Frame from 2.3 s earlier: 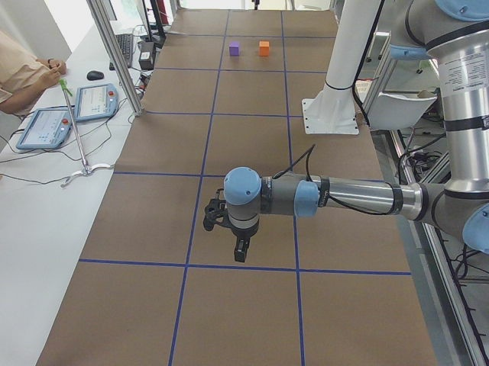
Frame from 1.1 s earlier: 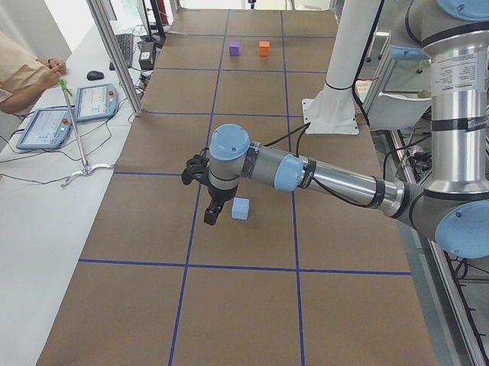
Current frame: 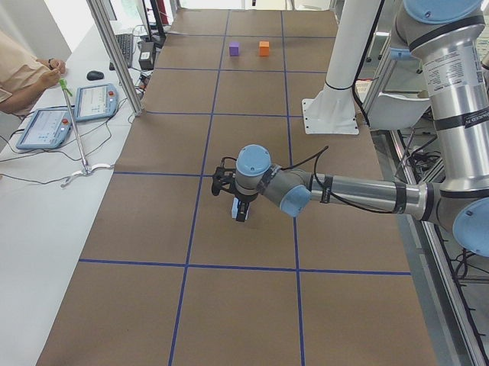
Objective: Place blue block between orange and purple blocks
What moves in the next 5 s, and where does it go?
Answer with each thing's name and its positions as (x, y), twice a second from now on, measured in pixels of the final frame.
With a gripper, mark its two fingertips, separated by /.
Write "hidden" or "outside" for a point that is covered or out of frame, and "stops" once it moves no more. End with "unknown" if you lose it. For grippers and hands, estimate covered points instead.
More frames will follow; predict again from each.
light blue block: (240, 208) (240, 208) (240, 208) (240, 203) (241, 194) (240, 172) (235, 130) (235, 114) stops
robot's left gripper: (240, 217)/(245, 194) (249, 221)/(252, 200) (244, 213)/(247, 194) (236, 217)/(241, 199) (237, 211)/(240, 200) (234, 181)/(237, 169) (232, 138)/(233, 128) (234, 113)/(234, 106) (233, 115)/(233, 105) (225, 111)/(227, 98) (208, 130)/(213, 116)

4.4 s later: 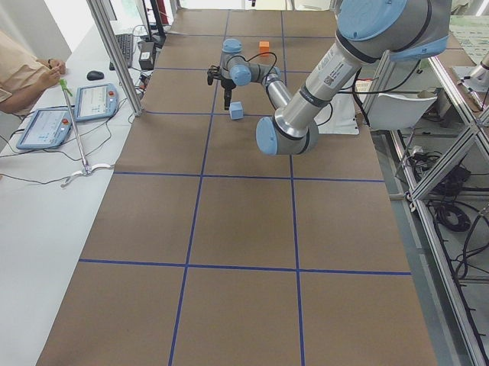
light blue block: (236, 111) (236, 111) (236, 111) (236, 111) (236, 111) (236, 111) (236, 111) (236, 111) (236, 111) (235, 107) (230, 78)
robot's left gripper: (226, 111)/(228, 99) (210, 126)/(215, 112) (200, 163)/(207, 147) (203, 210)/(208, 192) (211, 243)/(219, 219) (219, 253)/(226, 227) (222, 254)/(228, 227) (223, 253)/(229, 226) (222, 252)/(229, 226) (224, 254)/(230, 228) (232, 263)/(235, 236)
robot's right gripper: (253, 12)/(250, 6) (247, 11)/(242, 5) (238, 14)/(233, 11) (230, 32)/(223, 31) (235, 66)/(229, 62) (238, 97)/(232, 88) (238, 109)/(233, 98) (238, 113)/(235, 103) (239, 118)/(236, 108) (238, 116)/(236, 109) (228, 91)/(227, 85)

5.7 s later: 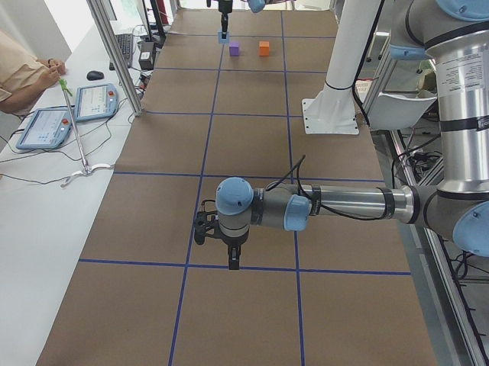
light blue block: (223, 37) (239, 32) (245, 36) (249, 41) (251, 45) (251, 49) stops
robot's right gripper: (226, 44)/(225, 40) (241, 39)/(240, 35) (246, 40)/(246, 36) (251, 48)/(252, 44) (253, 53)/(253, 48) (252, 56)/(252, 51) (252, 53)/(251, 46) (248, 36)/(246, 29) (249, 16)/(246, 10) (252, 8)/(250, 1) (254, 9)/(252, 3)

